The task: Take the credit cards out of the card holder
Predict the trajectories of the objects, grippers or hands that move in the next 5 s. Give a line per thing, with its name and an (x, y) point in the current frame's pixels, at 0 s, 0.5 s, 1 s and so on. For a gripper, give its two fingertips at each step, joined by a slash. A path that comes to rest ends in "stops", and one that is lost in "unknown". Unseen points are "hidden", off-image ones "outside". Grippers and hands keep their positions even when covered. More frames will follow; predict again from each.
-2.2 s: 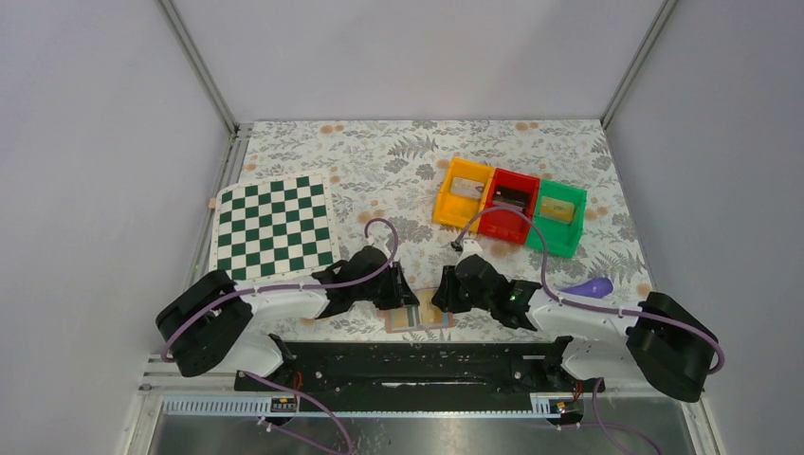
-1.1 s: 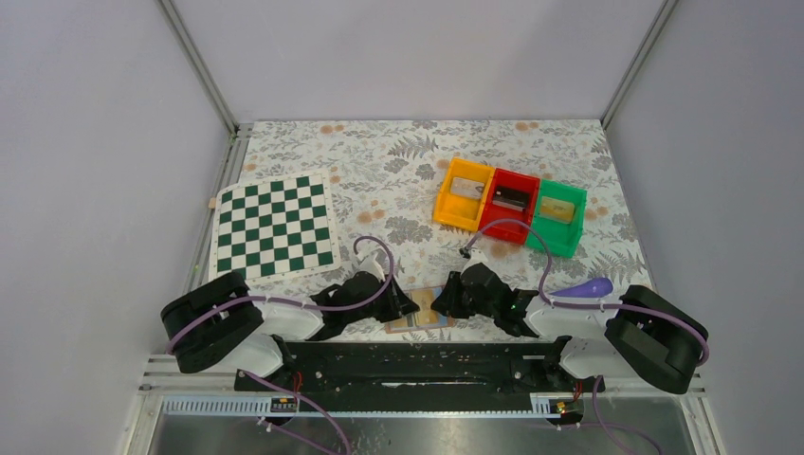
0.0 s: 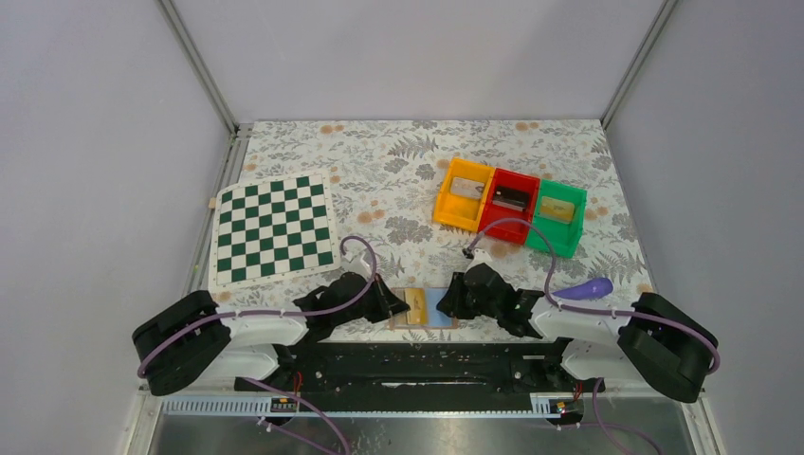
gold credit card: (416, 307) (416, 315) (417, 324) (421, 320) (454, 283) (540, 210) (568, 206) (557, 199) stops
robot's left gripper: (409, 306)/(409, 306) (402, 304)/(402, 304) (409, 321)/(409, 321) (412, 322)/(412, 322) (395, 295)/(412, 304) (371, 279)/(400, 289) (363, 282)/(394, 289) (356, 274)/(388, 280) stops
robot's right gripper: (438, 306)/(443, 306) (433, 286)/(446, 278) (428, 309)/(437, 292) (425, 312)/(427, 308) (448, 271)/(448, 271) (557, 201)/(557, 201) (578, 198)/(578, 198) (563, 189)/(563, 189) (563, 184)/(565, 185) (573, 178)/(580, 183) (557, 180)/(564, 185)

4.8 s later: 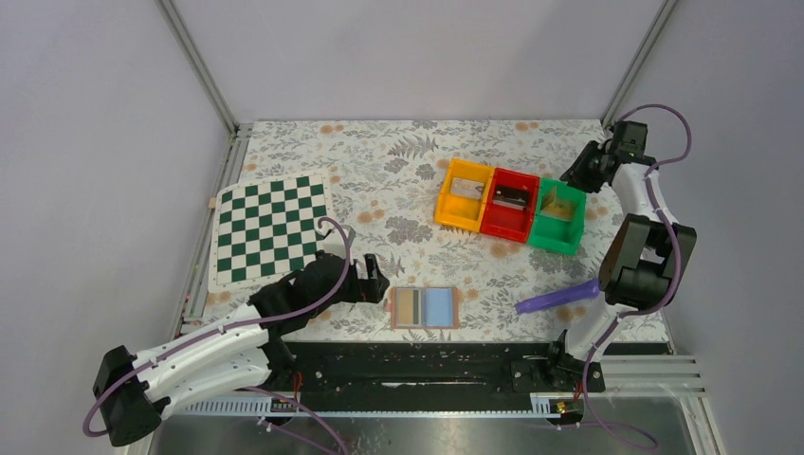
robot's left gripper: (355, 278)/(387, 281) (356, 277)/(388, 281) (356, 278)/(388, 282) (356, 280)/(388, 284) (356, 280)/(389, 284) (356, 281)/(389, 284) (368, 287)/(393, 283) (391, 296)/(403, 294) (390, 304)/(396, 302) (387, 307)/(393, 305) (393, 307)/(401, 305)
robot's right gripper: (561, 177)/(569, 182) (552, 189)/(559, 193) (556, 193)/(556, 193) (567, 189)/(567, 189) (572, 192)/(575, 193) (581, 182)/(588, 186) (521, 194)/(528, 197) (453, 276)/(459, 277) (426, 290)/(433, 290) (416, 299)/(424, 298) (424, 303)/(431, 302)

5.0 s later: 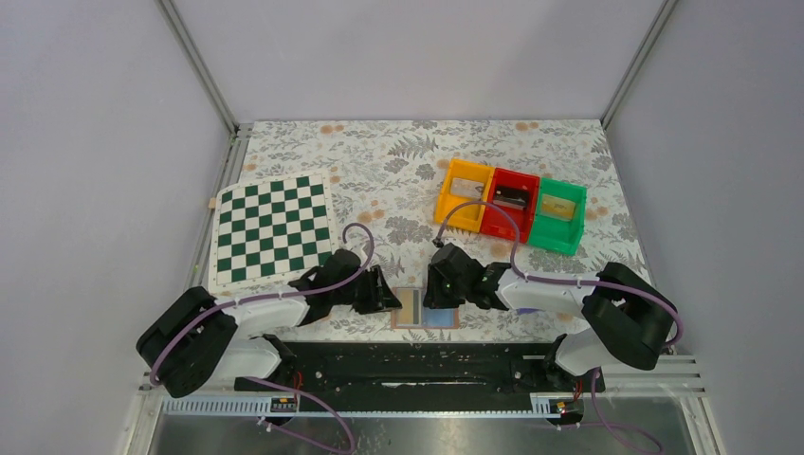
robot's right gripper: (424, 303)/(431, 302) (424, 304)/(432, 303) (422, 301)/(431, 300) (422, 300)/(431, 299) (419, 300)/(427, 300) (416, 301)/(423, 301) (416, 301)/(423, 301) (415, 302)/(422, 301) (414, 301)/(422, 300) (408, 305)/(427, 302) (405, 309)/(424, 304)

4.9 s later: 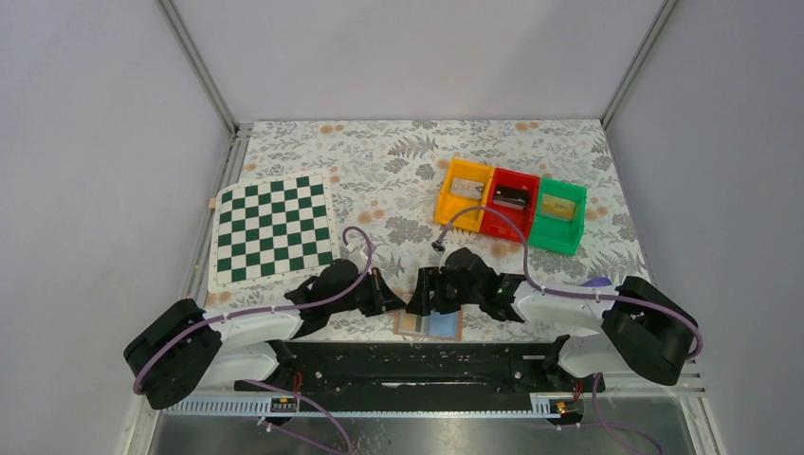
robot's left gripper: (406, 305)/(406, 305) (404, 304)/(404, 304) (401, 304)/(403, 303) (396, 308)/(400, 307) (398, 308)/(402, 307) (401, 309)/(404, 308) (406, 308)/(409, 307) (410, 300)/(412, 299) (389, 309)/(397, 307) (390, 311)/(394, 310) (389, 314)/(391, 313)

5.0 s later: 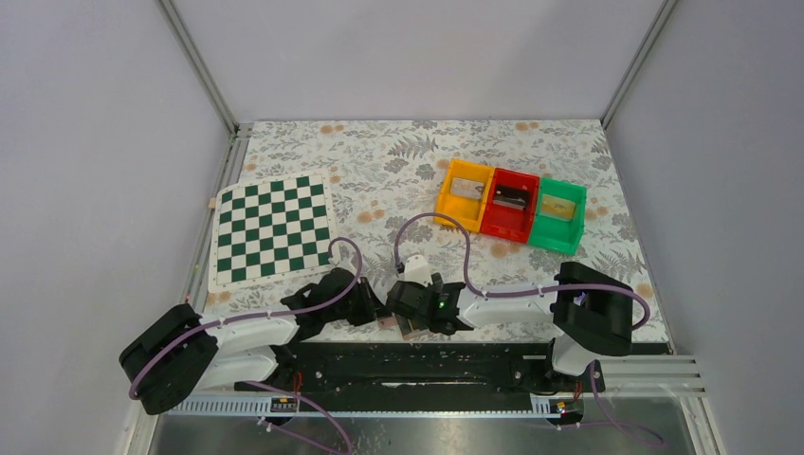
gold credit card: hidden hidden hidden hidden hidden hidden (436, 314) (436, 314) (431, 313) (426, 311) (420, 309)
robot's left gripper: (389, 314)/(391, 313) (387, 315)/(389, 315) (389, 306)/(391, 305) (396, 307)/(399, 306) (408, 305)/(411, 304) (419, 309)/(421, 309) (429, 309)/(432, 309) (420, 310)/(426, 308) (423, 311)/(429, 310) (426, 313)/(426, 313) (416, 308)/(416, 308)
robot's right gripper: (405, 319)/(432, 307) (409, 318)/(429, 308) (406, 318)/(426, 311) (406, 316)/(424, 312) (405, 313)/(421, 310) (411, 316)/(433, 312) (435, 303)/(452, 300) (441, 304)/(452, 302) stops

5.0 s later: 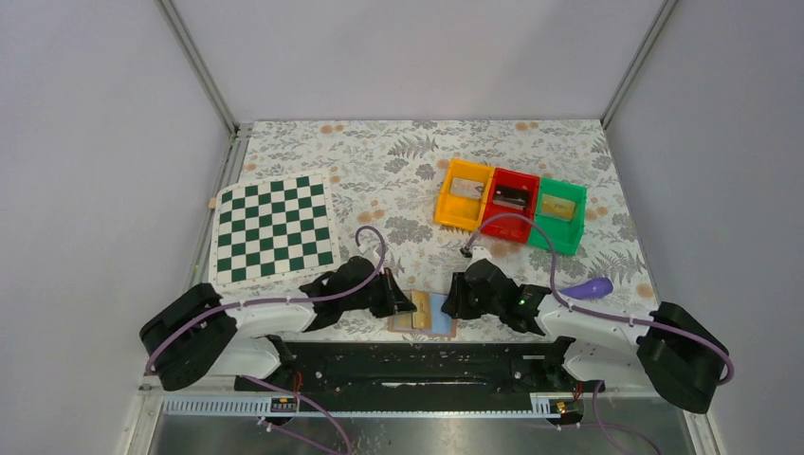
gold credit card: (421, 309) (409, 308) (402, 311) (411, 319) (428, 299) (491, 223) (557, 196) (557, 197) (557, 197) (557, 202) (558, 207)
robot's left gripper: (416, 308)/(416, 308) (397, 304)/(397, 304) (396, 310)/(396, 310) (405, 316)/(405, 316) (397, 305)/(409, 313) (377, 289)/(403, 302) (368, 285)/(397, 296) (367, 280)/(396, 290) stops
robot's right gripper: (442, 308)/(449, 307) (429, 290)/(441, 283) (420, 298)/(430, 284) (413, 308)/(416, 298) (418, 293)/(418, 293) (507, 204)/(507, 204) (568, 186)/(568, 186) (565, 188)/(565, 188) (566, 186)/(566, 186) (564, 187)/(565, 188) (578, 172)/(582, 176)

